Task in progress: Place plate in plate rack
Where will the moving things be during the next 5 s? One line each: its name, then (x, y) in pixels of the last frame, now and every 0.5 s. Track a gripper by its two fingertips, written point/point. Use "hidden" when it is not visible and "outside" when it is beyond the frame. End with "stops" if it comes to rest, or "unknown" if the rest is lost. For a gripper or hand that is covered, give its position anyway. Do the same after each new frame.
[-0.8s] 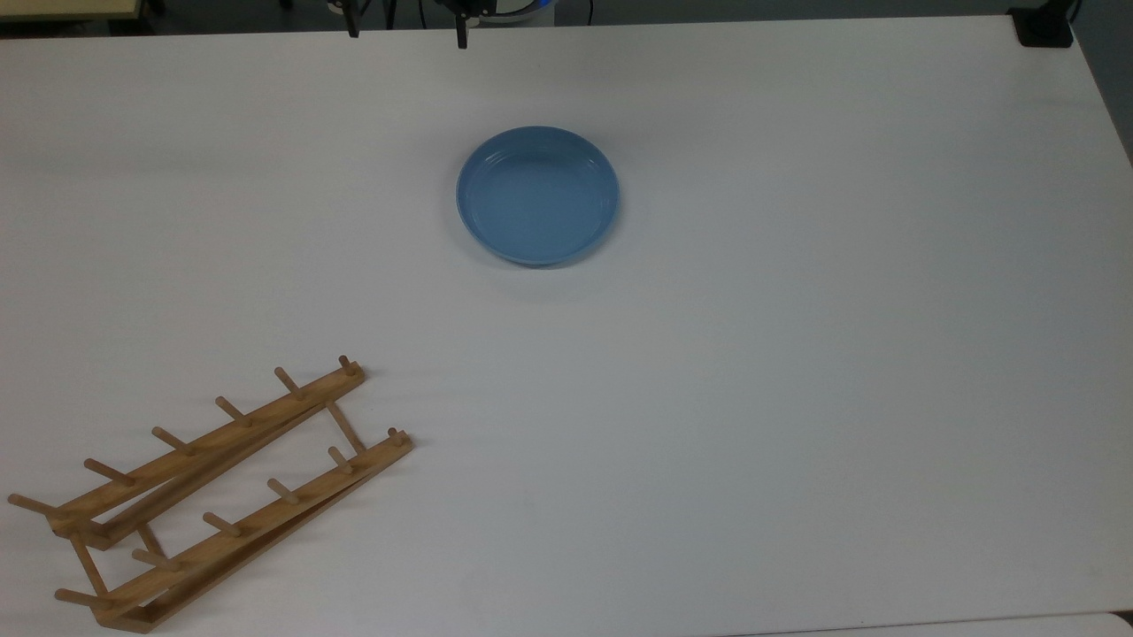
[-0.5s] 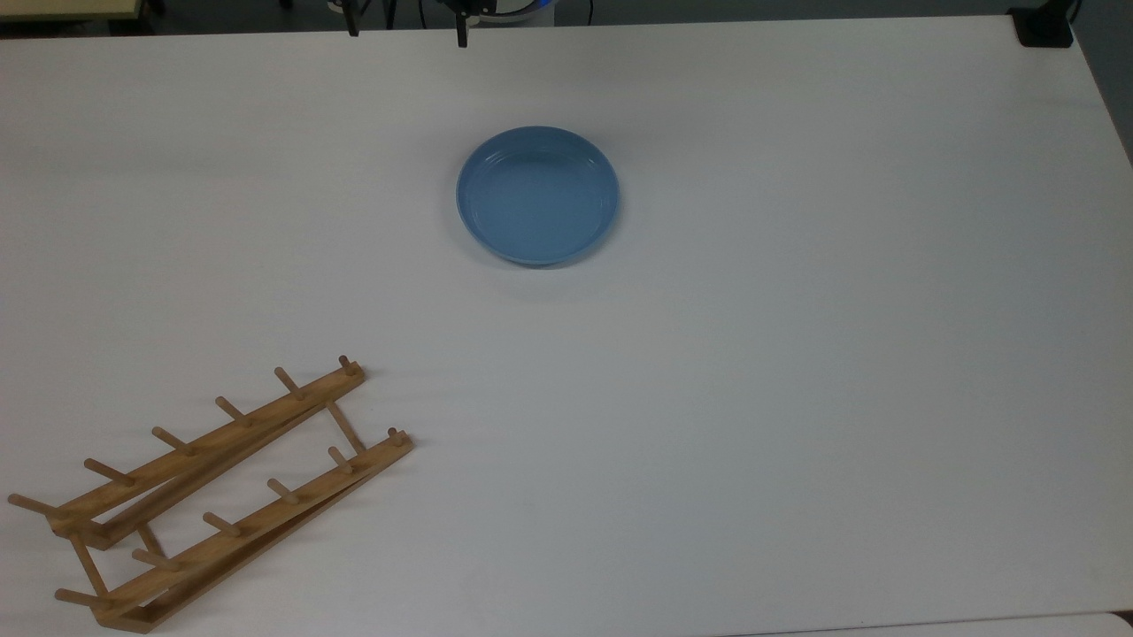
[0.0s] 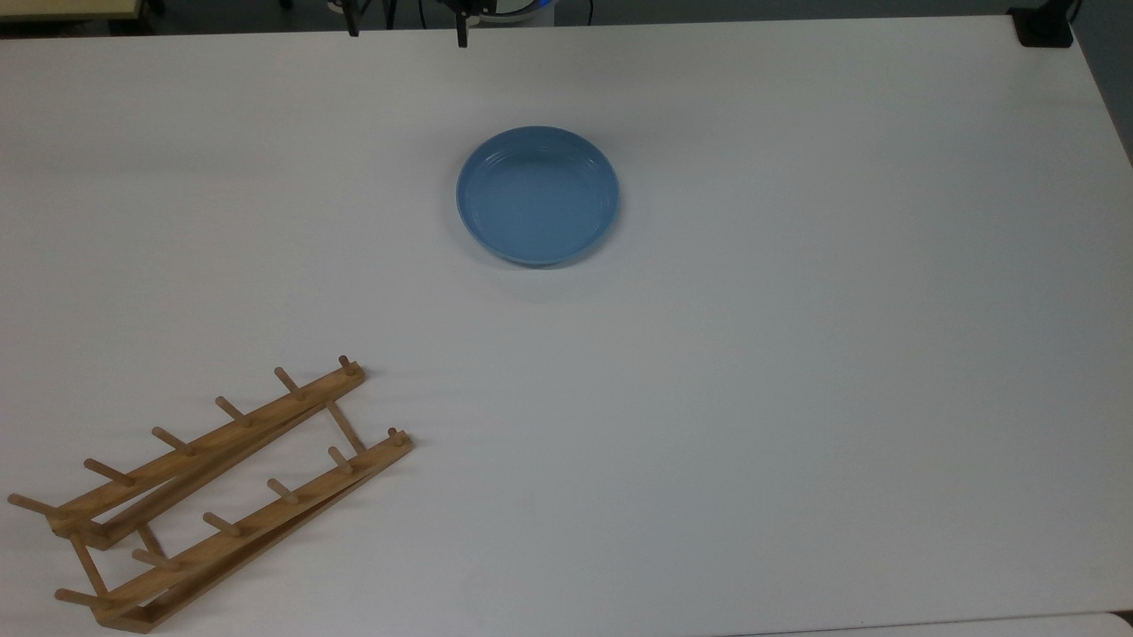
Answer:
blue plate: (538, 196) (538, 196) (538, 196) (538, 196) (538, 196) (538, 196) (540, 196) (538, 205) (525, 215) (453, 221) (352, 243)
gripper: (359, 29)/(459, 39) (364, 46)/(461, 42) (387, 106)/(473, 84) (418, 182)/(491, 154) (436, 220)/(480, 199) (460, 225)/(476, 216) (462, 228)/(477, 220) (467, 230)/(472, 227) (451, 236)/(454, 234) (372, 225)/(376, 223) (237, 209)/(243, 209)

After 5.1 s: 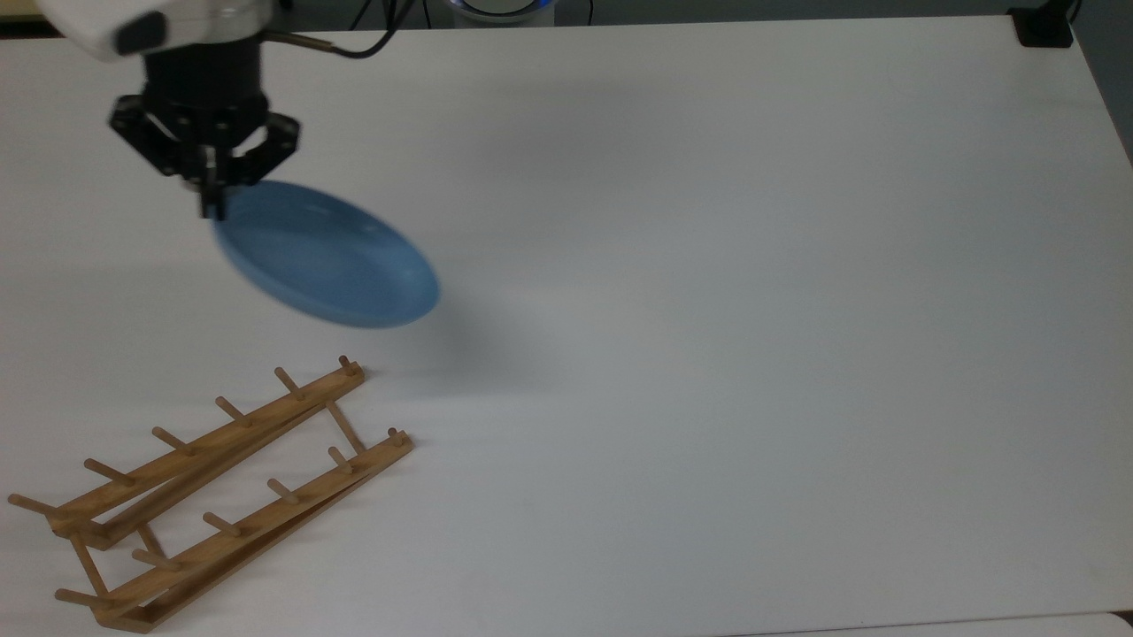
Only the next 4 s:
blue plate: (326, 253) (226, 328) (139, 380) (127, 401) (151, 426) (176, 443) (195, 453) (201, 455) (204, 457)
gripper: (207, 213)/(213, 214) (116, 251)/(122, 254) (52, 286)/(58, 289) (41, 310)/(46, 313) (65, 340)/(70, 343) (87, 365)/(92, 367) (102, 382)/(114, 387) (76, 364)/(159, 401) (175, 328)/(275, 378)

